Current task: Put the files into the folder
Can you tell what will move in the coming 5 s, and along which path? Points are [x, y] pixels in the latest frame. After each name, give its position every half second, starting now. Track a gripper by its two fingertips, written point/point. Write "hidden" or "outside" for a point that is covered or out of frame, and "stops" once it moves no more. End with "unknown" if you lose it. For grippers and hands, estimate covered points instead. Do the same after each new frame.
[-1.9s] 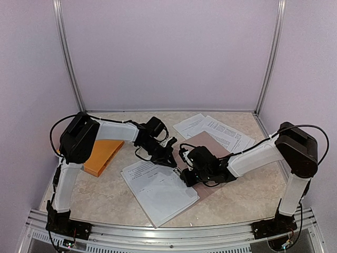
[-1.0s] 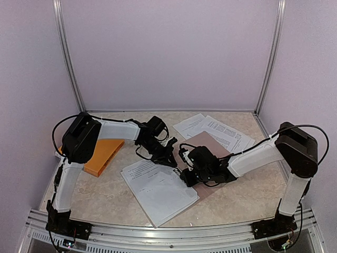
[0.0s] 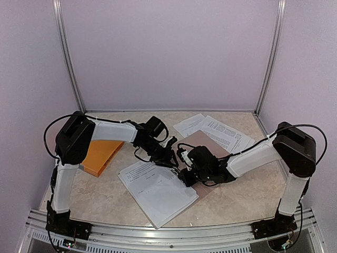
pink clip folder with papers: [179, 173] [182, 175] [184, 176] [186, 177] [186, 177] [186, 177] [187, 176] [189, 176] [190, 175] [190, 174] [187, 175]
robot's left gripper: [172, 168]/[177, 168] [162, 172]/[171, 172] [157, 166]/[168, 165] [160, 176]/[172, 178] [160, 182]/[173, 185] [159, 185]/[171, 187] [162, 185]/[173, 187] [162, 185]/[173, 187] [164, 185]/[175, 187] [164, 185]/[175, 187] [160, 185]/[169, 187]
robot's right gripper: [181, 177]/[184, 176] [185, 177]/[189, 175] [192, 176]/[205, 171] [219, 179]/[234, 180] [236, 175]/[249, 182] [234, 164]/[244, 173] [234, 160]/[240, 171] [235, 163]/[238, 171] [235, 161]/[237, 167] [234, 164]/[237, 168] [231, 168]/[234, 171]

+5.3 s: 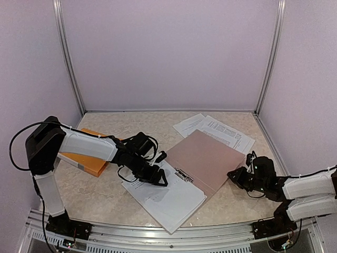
pink clip folder with papers: [184, 176] [172, 177] [156, 180] stops
robot's left gripper: [155, 184]/[165, 186] [143, 182]/[154, 183] [126, 185]/[139, 186] [137, 163]/[154, 163] [145, 153]/[162, 150] [148, 154]/[165, 151] stops
robot's right gripper: [228, 173]/[230, 175] [216, 178]/[218, 179] [218, 141]/[230, 145] [226, 135]/[237, 137] [240, 133]/[251, 136] [242, 136]/[255, 139] [245, 138]/[258, 142] [251, 134]/[264, 140] [250, 141]/[263, 147] [253, 140]/[264, 147] [251, 140]/[261, 146]

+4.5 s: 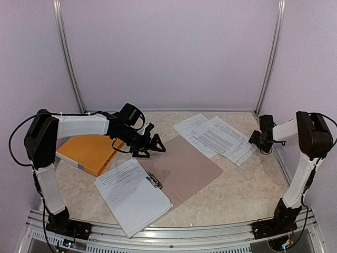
densely printed paper sheets: [226, 140] [224, 139] [223, 139] [221, 138] [219, 138] [219, 139] [218, 139] [218, 139] [217, 140] [220, 135] [224, 129]
robot's right gripper: [253, 140]/[264, 147] [251, 140]/[261, 146] [248, 141]/[257, 146] [250, 143]/[253, 144] [251, 144]/[251, 144] [241, 128]/[252, 132] [235, 138]/[245, 137] [238, 142]/[244, 142] [241, 143]/[241, 143] [245, 135]/[245, 135] [246, 120]/[247, 120]

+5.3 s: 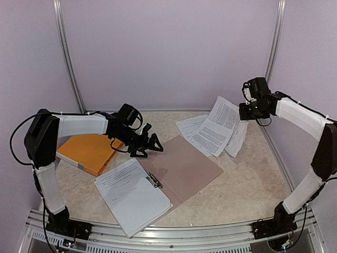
densely printed paper sheets: [225, 126] [222, 106] [194, 105] [164, 124] [188, 144] [189, 155] [187, 160] [186, 161] stops
robot's left gripper: [147, 156]/[162, 150] [146, 155]/[161, 148] [139, 151]/[152, 141] [129, 139]/[142, 129] [124, 124]/[138, 119] [132, 135]/[146, 129] [149, 158]/[161, 146] [154, 147]/[165, 136] [154, 151]/[165, 139] [159, 158]/[169, 145] [157, 165]/[167, 152]
robot's right gripper: [244, 114]/[244, 114] [235, 91]/[235, 91] [193, 90]/[193, 90] [182, 106]/[182, 106] [202, 124]/[202, 124] [217, 143]/[218, 143] [214, 148]/[214, 148] [214, 153]/[216, 153] [208, 156]/[218, 153] [204, 152]/[213, 150] [202, 157]/[211, 156]

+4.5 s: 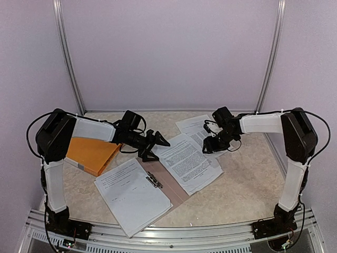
densely printed paper sheets: [187, 162] [186, 163] [185, 164] [185, 165] [185, 166] [185, 166] [187, 165] [181, 164] [170, 173] [165, 183] [165, 185]
robot's left gripper: [159, 159]/[170, 145] [156, 166]/[167, 153] [156, 166]/[167, 153] [156, 166]/[167, 153] [159, 165]/[169, 152] [163, 162]/[171, 152] [169, 158]/[170, 155] [168, 151]/[168, 151] [157, 160]/[157, 160] [152, 172]/[152, 172] [150, 174]/[154, 173]
robot's right gripper: [203, 151]/[213, 150] [202, 158]/[210, 156] [204, 159]/[208, 159] [206, 156]/[207, 156] [207, 156]/[207, 156] [207, 161]/[207, 161] [207, 160]/[207, 160] [206, 156]/[213, 156] [195, 151]/[205, 150] [185, 146]/[192, 144] [185, 155]/[191, 153]

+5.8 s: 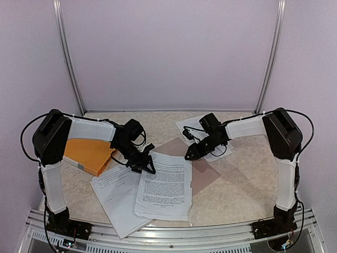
densely printed paper sheets: [165, 186] [165, 186] [165, 186] [166, 188] [165, 189] [167, 189] [168, 189] [166, 189] [160, 190] [155, 195] [154, 196]
robot's left gripper: [149, 174]/[155, 173] [149, 174]/[155, 173] [148, 174]/[154, 172] [148, 173]/[154, 172] [148, 173]/[154, 172] [148, 174]/[153, 172] [151, 173]/[151, 173] [151, 173]/[151, 173] [143, 172]/[143, 172] [132, 181]/[132, 181] [132, 181]/[132, 181]
robot's right gripper: [186, 158]/[189, 157] [188, 158]/[188, 158] [188, 159]/[188, 159] [190, 159]/[190, 159] [191, 162]/[191, 162] [191, 160]/[191, 160] [190, 161]/[193, 160] [191, 159]/[198, 155] [185, 143]/[195, 138] [174, 137]/[182, 132] [166, 141]/[173, 134]

